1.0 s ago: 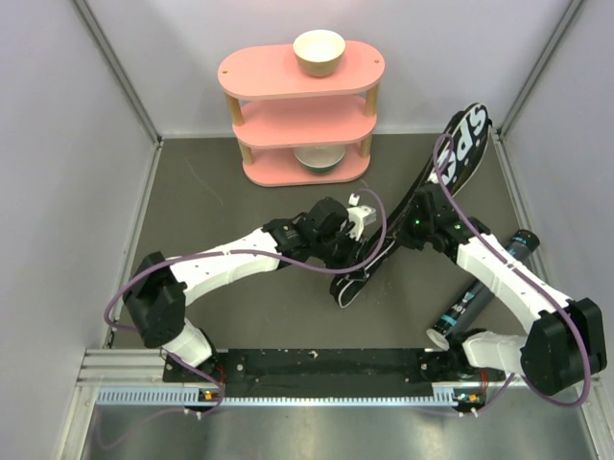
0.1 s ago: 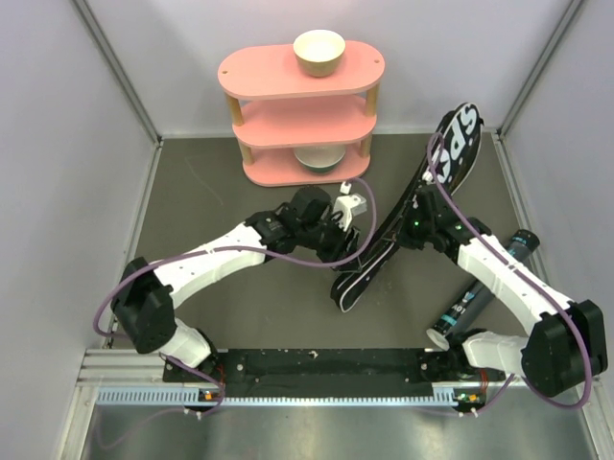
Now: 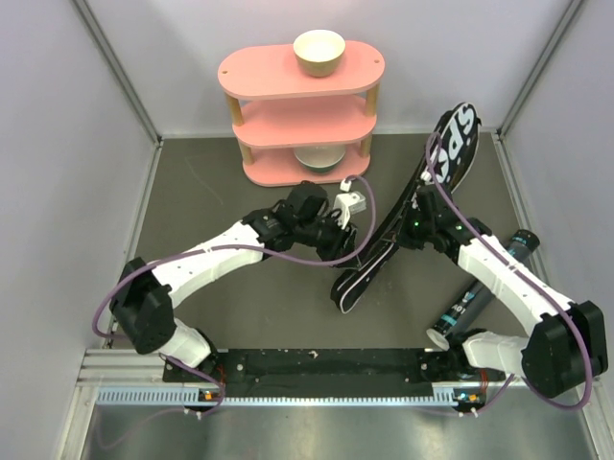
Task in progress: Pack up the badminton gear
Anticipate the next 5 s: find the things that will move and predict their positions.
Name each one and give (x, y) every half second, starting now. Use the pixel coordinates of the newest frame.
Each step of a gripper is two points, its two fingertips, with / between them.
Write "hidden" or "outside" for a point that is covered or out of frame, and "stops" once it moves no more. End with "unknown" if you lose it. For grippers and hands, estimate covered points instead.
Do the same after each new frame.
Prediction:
black badminton racket bag: (416, 196) (411, 200) (408, 202) (406, 202) (405, 202) (407, 200) (411, 198) (414, 197) (434, 207) (444, 214) (459, 223)
robot's left gripper: (356, 261)/(360, 267) (363, 270)/(364, 278) (366, 268)/(366, 278) (368, 277)/(367, 286) (364, 285)/(364, 288) (364, 285)/(364, 285) (358, 286)/(358, 286) (351, 299)/(351, 299) (335, 296)/(346, 305) (327, 283)/(338, 293) (323, 284)/(335, 294)
robot's right gripper: (386, 237)/(387, 238) (387, 242)/(388, 242) (385, 242)/(386, 243) (385, 242)/(386, 243) (385, 243)/(386, 244) (387, 241)/(388, 241) (391, 235)/(392, 236) (395, 231)/(396, 231) (408, 234)/(410, 235) (397, 235)/(398, 235) (404, 257)/(426, 270)

